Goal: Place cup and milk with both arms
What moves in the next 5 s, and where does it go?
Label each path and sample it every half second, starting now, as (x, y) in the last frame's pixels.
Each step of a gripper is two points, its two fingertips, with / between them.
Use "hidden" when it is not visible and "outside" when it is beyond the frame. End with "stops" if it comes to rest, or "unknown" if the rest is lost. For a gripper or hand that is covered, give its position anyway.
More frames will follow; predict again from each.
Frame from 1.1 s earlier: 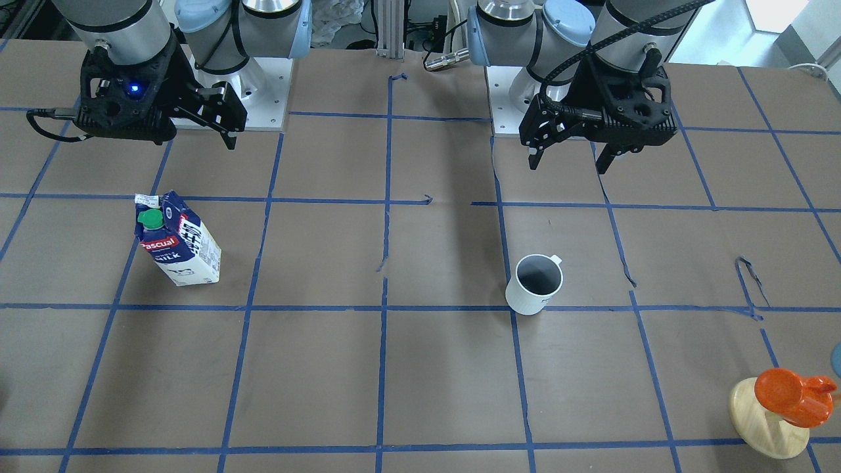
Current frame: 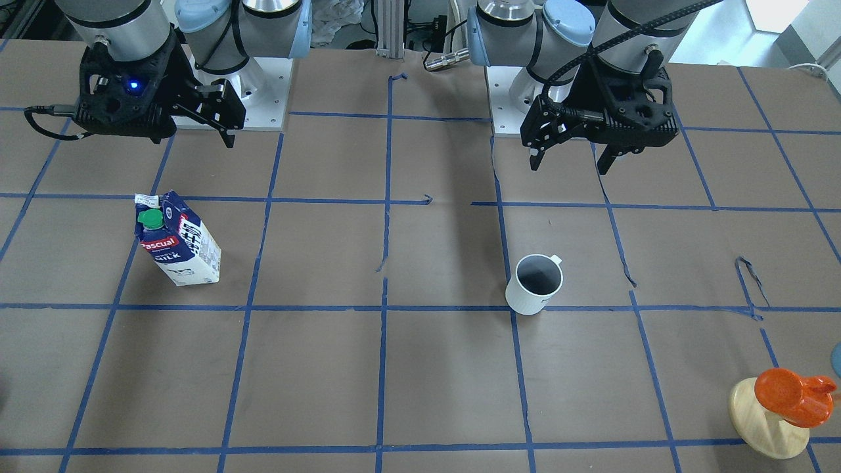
white mug: (534, 284) (534, 284) (534, 284) (534, 284) (534, 284) (534, 284) (531, 293) (522, 318) (514, 342) (440, 369) (404, 373)
robot's left gripper: (598, 170)/(536, 167) (598, 171)/(537, 168) (598, 171)/(537, 168) (602, 203)/(543, 201) (609, 274)/(556, 272) (589, 290)/(543, 286) (569, 290)/(557, 289) (569, 292)/(567, 292) (552, 328)/(549, 329) (464, 364)/(462, 365) (408, 355)/(406, 356)
robot's right gripper: (229, 143)/(163, 139) (229, 144)/(162, 140) (228, 144)/(161, 140) (228, 145)/(161, 141) (228, 147)/(162, 144) (204, 156)/(136, 162) (167, 191)/(104, 193) (177, 211)/(118, 212) (191, 209)/(137, 211) stops

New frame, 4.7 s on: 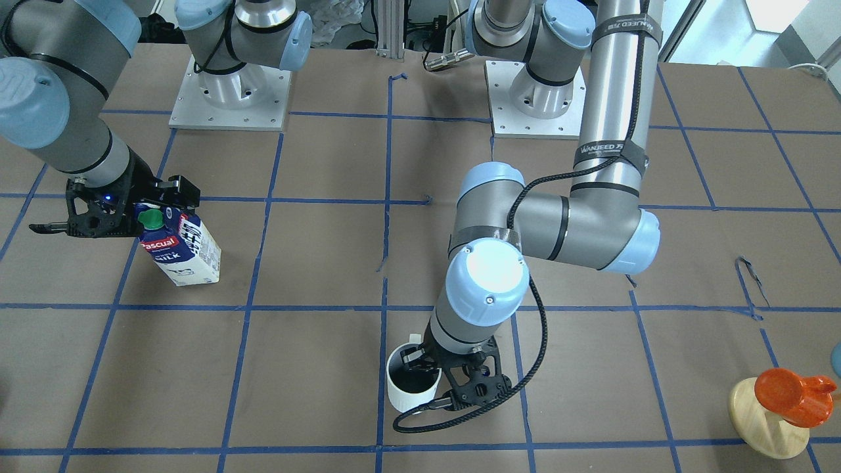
white mug: (413, 377) (400, 372) (387, 366) (374, 361) stops
blue and white milk carton: (179, 242) (169, 251) (159, 261) (150, 271) (176, 308) (220, 337) (278, 355) (310, 355) (318, 353) stops
robot's left gripper: (442, 365)/(439, 366) (399, 349)/(397, 350) (411, 341)/(385, 347) (475, 304)/(417, 311) (537, 223)/(480, 223) (579, 191)/(520, 196) (584, 185)/(523, 190) stops
robot's right gripper: (191, 210)/(137, 211) (184, 214)/(141, 215) (166, 218)/(143, 218) (150, 235)/(128, 236) (168, 273)/(144, 272) (229, 309)/(206, 307) (288, 330)/(266, 327) (318, 329)/(297, 327) (331, 328)/(299, 326) (334, 308)/(274, 305) (284, 253)/(220, 249)

